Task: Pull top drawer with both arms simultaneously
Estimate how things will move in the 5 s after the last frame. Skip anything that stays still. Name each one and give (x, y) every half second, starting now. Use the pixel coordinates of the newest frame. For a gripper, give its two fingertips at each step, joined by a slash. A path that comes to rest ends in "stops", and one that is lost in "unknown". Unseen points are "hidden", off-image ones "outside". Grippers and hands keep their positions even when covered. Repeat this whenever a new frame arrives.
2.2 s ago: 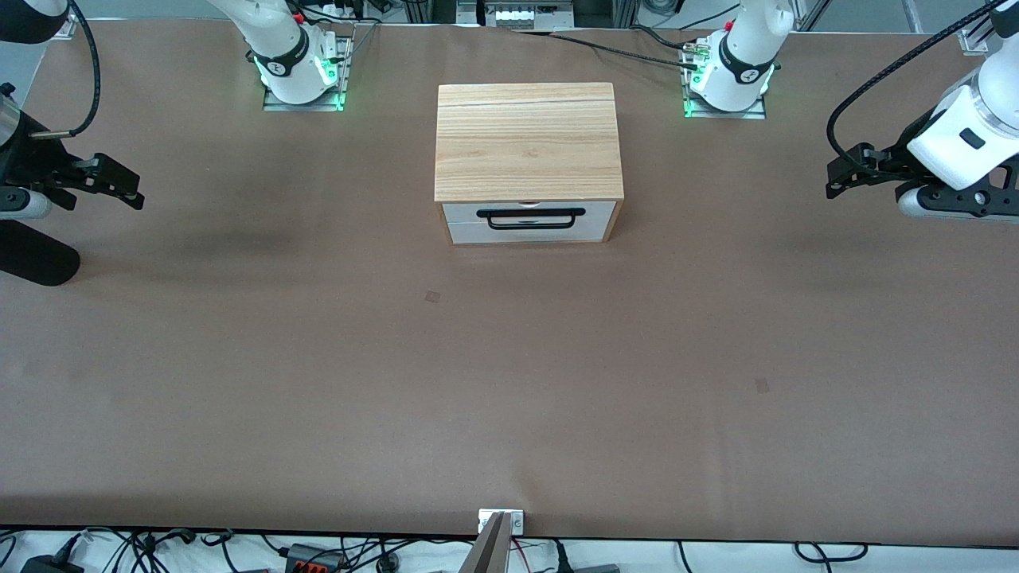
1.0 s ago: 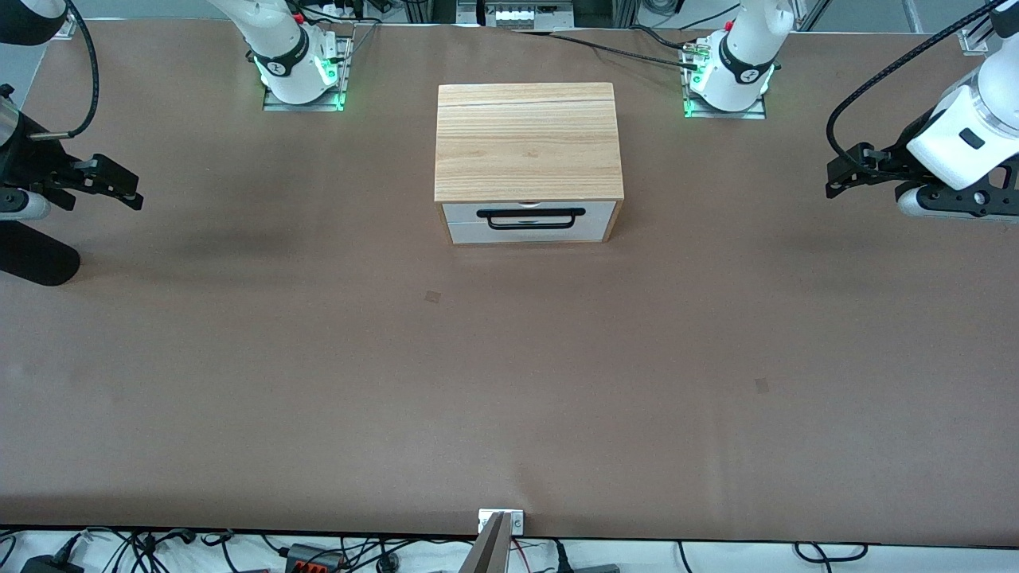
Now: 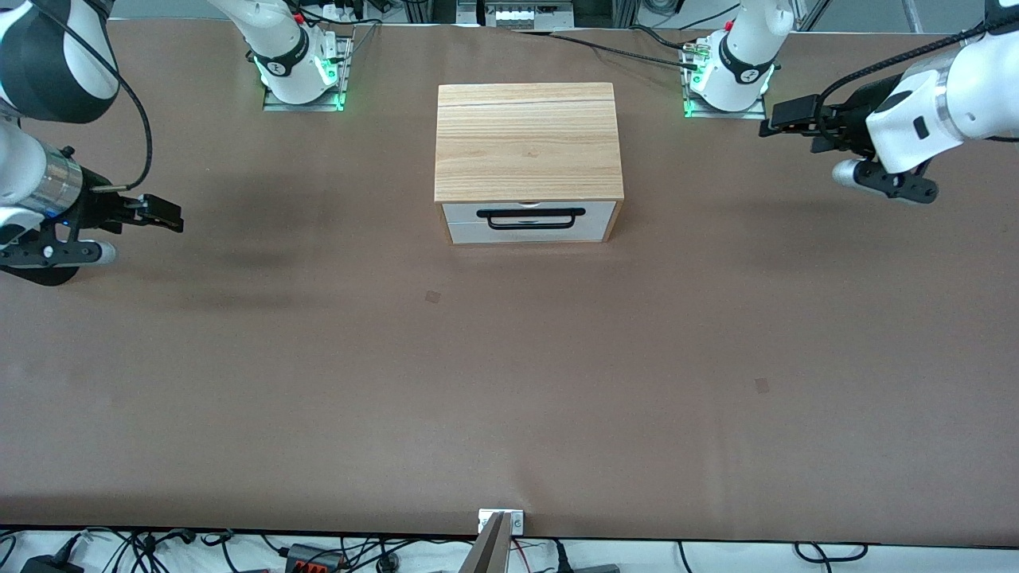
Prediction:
robot's left gripper: (762, 130)/(809, 146) (731, 140)/(766, 161) (683, 187)/(700, 211) (611, 222)/(630, 241) (583, 231)/(588, 251) (572, 223)/(573, 240) (563, 217)/(564, 231) stops
robot's right gripper: (122, 228)/(178, 227) (174, 234)/(220, 231) (279, 260)/(316, 255) (383, 262)/(410, 253) (451, 269)/(460, 249) (490, 243)/(494, 221) (495, 230)/(495, 210) (507, 226)/(506, 212) (507, 228)/(507, 215) stops

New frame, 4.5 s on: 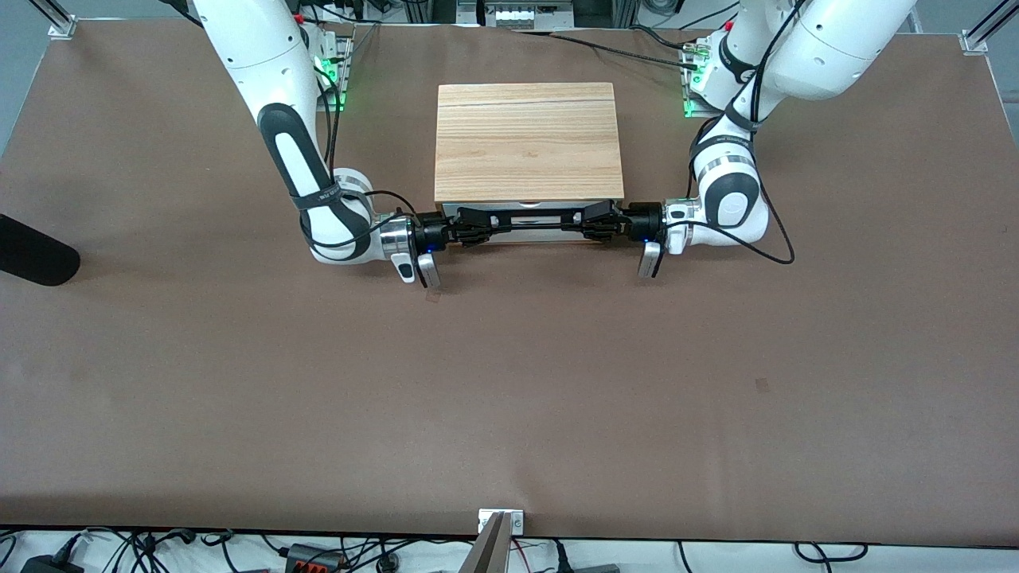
wooden drawer with white front and black handle: (529, 170) (529, 170) (529, 188) (529, 206) (529, 218) stops
robot's left gripper: (560, 222)/(560, 226) (560, 222)/(560, 226) (562, 235)/(562, 240) (562, 263)/(562, 267) (564, 279)/(563, 283) (575, 284)/(573, 297) (580, 279)/(578, 300) (588, 281)/(588, 304) (629, 280)/(637, 305) (684, 272)/(708, 296) (757, 249)/(802, 269)
robot's right gripper: (510, 225)/(511, 221) (510, 225)/(511, 222) (512, 239)/(512, 235) (511, 265)/(511, 262) (512, 282)/(512, 279) (505, 292)/(506, 280) (503, 303)/(503, 285) (473, 316)/(481, 299) (399, 298)/(425, 285) (257, 267)/(298, 255) (159, 280)/(212, 278)

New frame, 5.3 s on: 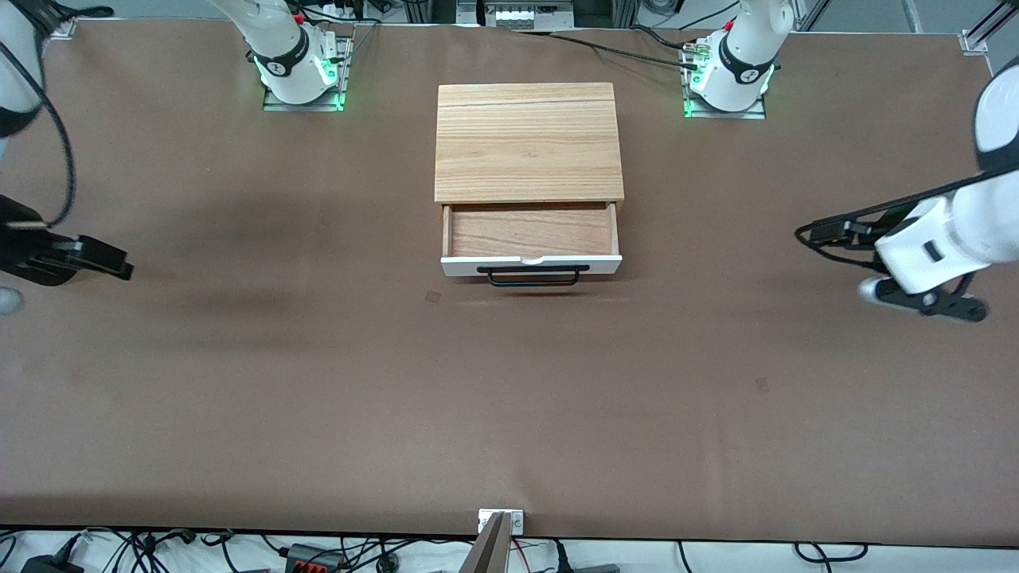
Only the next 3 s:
robot's left gripper: (813, 241)/(871, 254) (839, 232)/(901, 225) (829, 211)/(890, 210) (827, 196)/(888, 196) (827, 203)/(889, 203) stops
robot's right gripper: (65, 267)/(127, 273) (48, 251)/(111, 257) (75, 221)/(134, 225) (68, 213)/(130, 217) (70, 215)/(133, 218) (75, 216)/(138, 218) (84, 215)/(147, 216)

